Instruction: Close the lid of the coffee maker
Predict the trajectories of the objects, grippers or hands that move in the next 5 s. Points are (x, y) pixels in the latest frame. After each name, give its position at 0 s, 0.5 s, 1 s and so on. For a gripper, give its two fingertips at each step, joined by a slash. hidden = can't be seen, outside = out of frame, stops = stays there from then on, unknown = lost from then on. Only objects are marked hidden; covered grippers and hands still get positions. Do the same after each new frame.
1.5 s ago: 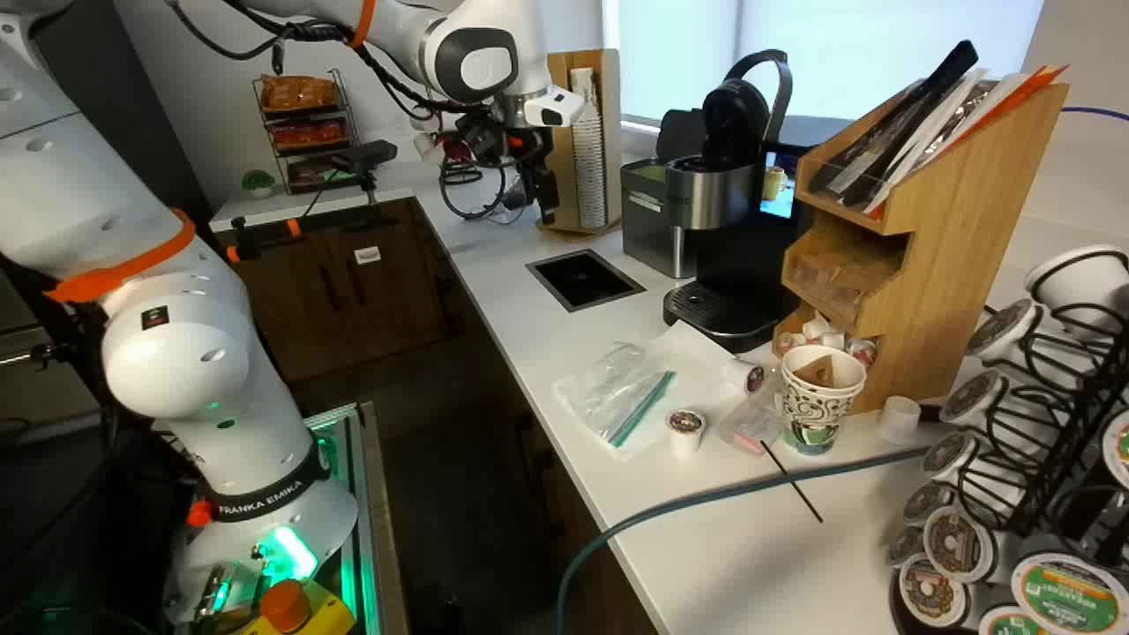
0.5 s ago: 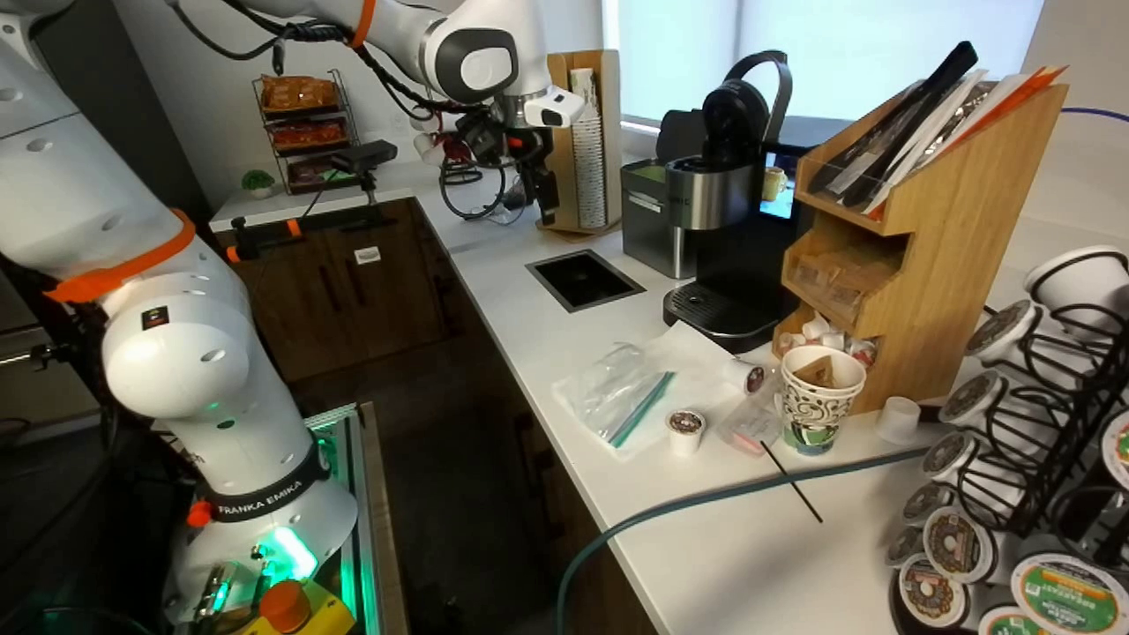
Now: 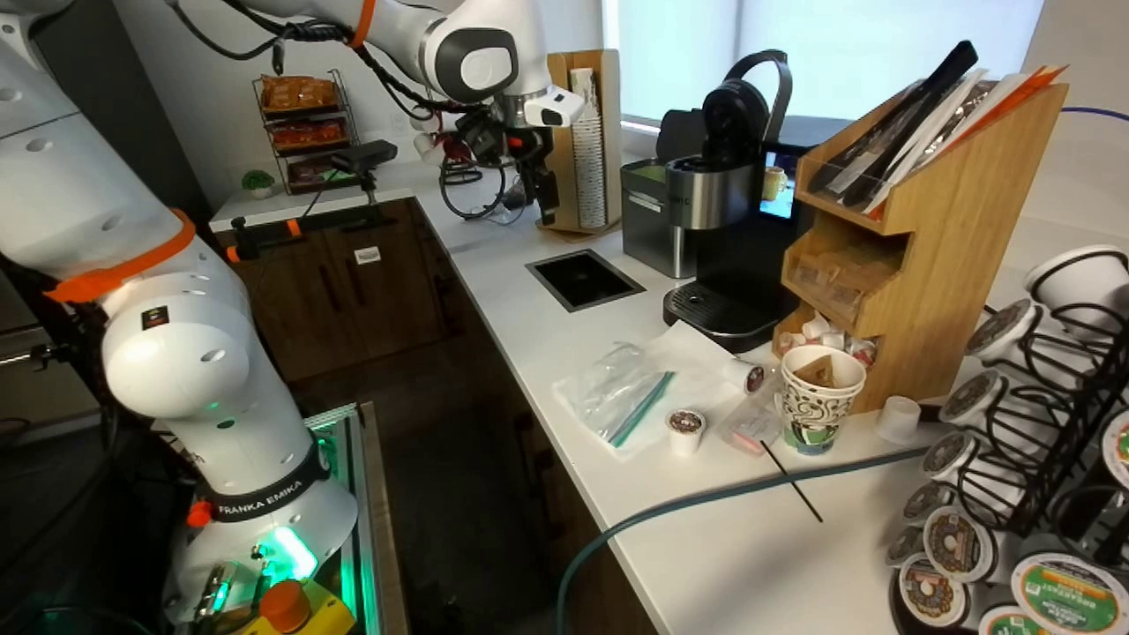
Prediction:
gripper: (550, 224)/(533, 202) (550, 224)/(533, 202) (550, 224)/(533, 202) (550, 224)/(533, 202) (550, 224)/(533, 202) (550, 224)/(533, 202) (550, 224)/(533, 202) (550, 224)/(533, 202) (595, 199)/(575, 182) (629, 160)/(608, 147) (642, 139)/(619, 129)

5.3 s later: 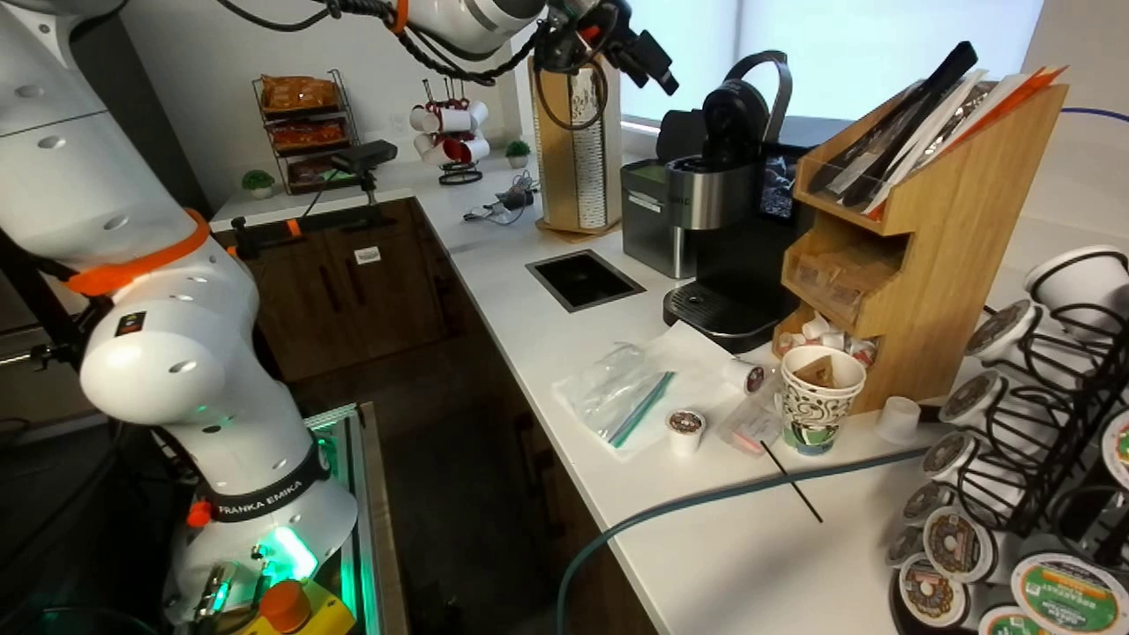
gripper: (674, 91)/(646, 86) (723, 44)/(689, 46) (722, 44)/(689, 47) (722, 44)/(689, 47) (736, 21)/(701, 27) outside/(738, 7) outside outside outside/(779, 0) (840, 15)/(797, 19) (852, 36)/(810, 36)

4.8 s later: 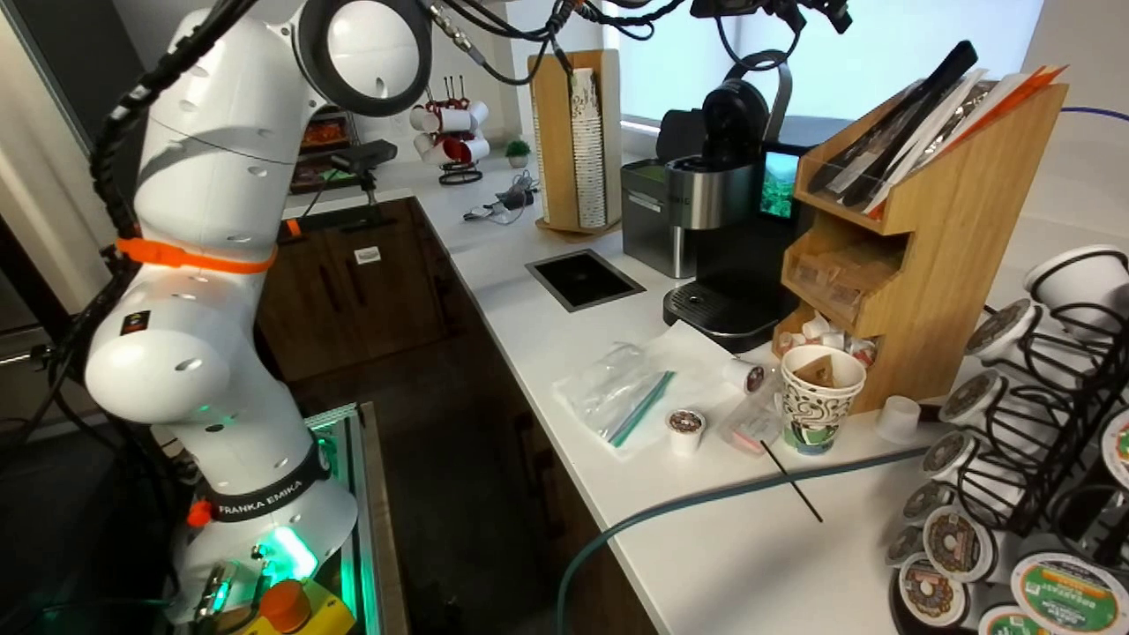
coffee maker lid: (744, 106) (744, 106) (744, 106) (744, 106) (744, 106) (744, 106) (744, 106) (744, 106) (738, 109) (727, 117) (722, 130)
gripper: (849, 29)/(806, 31) (852, 40)/(811, 40) (853, 37)/(812, 37) (849, 50)/(808, 50) (840, 51)/(801, 50) (839, 47)/(800, 46) (839, 48)/(800, 47) (830, 55)/(792, 53) (812, 53)/(777, 48) (741, 85)/(715, 73) (690, 124)/(672, 111)

